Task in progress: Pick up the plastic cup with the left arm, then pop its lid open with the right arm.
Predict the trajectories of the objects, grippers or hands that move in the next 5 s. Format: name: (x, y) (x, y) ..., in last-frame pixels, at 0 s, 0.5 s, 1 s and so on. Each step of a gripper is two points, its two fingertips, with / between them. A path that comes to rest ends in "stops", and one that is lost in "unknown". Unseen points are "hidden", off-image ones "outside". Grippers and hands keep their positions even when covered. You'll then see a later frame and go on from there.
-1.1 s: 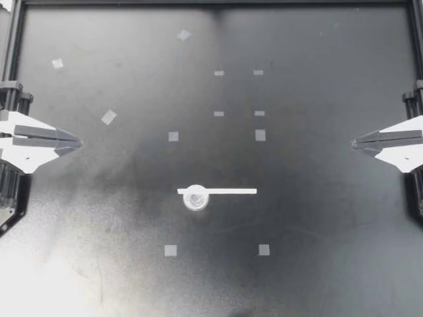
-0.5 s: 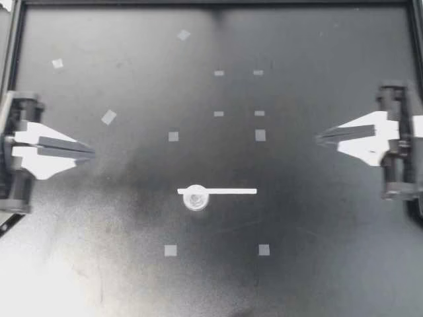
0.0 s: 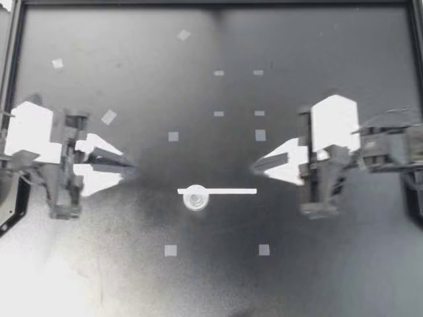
clear plastic cup: (196, 197) (196, 197) (196, 197) (196, 197) (196, 197) (197, 198) (198, 201) (199, 201) (200, 201) (189, 180) (170, 155)
clear plastic lid: (196, 197) (196, 197) (196, 197) (196, 197) (196, 197) (199, 198) (204, 201) (205, 201) (205, 201) (192, 180) (170, 154)
left gripper: (137, 166)/(135, 172) (156, 168)/(157, 192) (174, 184)/(175, 206) (180, 187)/(181, 210) (187, 187)/(188, 211) (191, 187)/(193, 211) (195, 188)/(197, 212) (197, 189)/(198, 212) (198, 190)/(199, 212) (188, 168)/(188, 194) (172, 142)/(172, 171)
right gripper: (251, 166)/(252, 170) (217, 182)/(219, 185) (204, 193)/(206, 196) (197, 196)/(199, 198) (198, 197)/(200, 199) (204, 199)/(206, 202) (206, 199)/(208, 202) (211, 196)/(213, 199) (216, 193)/(218, 197) (223, 173)/(225, 177) (206, 152)/(208, 156)

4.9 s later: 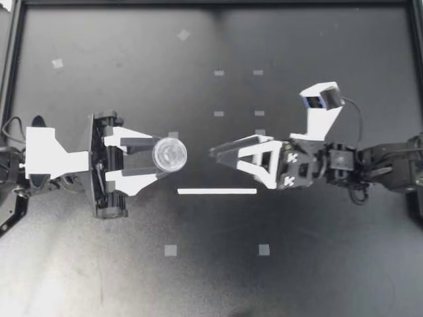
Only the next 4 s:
clear plastic lid: (170, 154) (171, 155) (140, 156) (112, 160) stops
left gripper: (172, 142)/(172, 171) (173, 142)/(174, 171) (174, 143)/(176, 172) (177, 143)/(179, 170) stops
right gripper: (210, 151)/(211, 156) (192, 153)/(194, 157) (187, 160)/(202, 168) (206, 149)/(219, 176) (229, 144)/(237, 176) stops

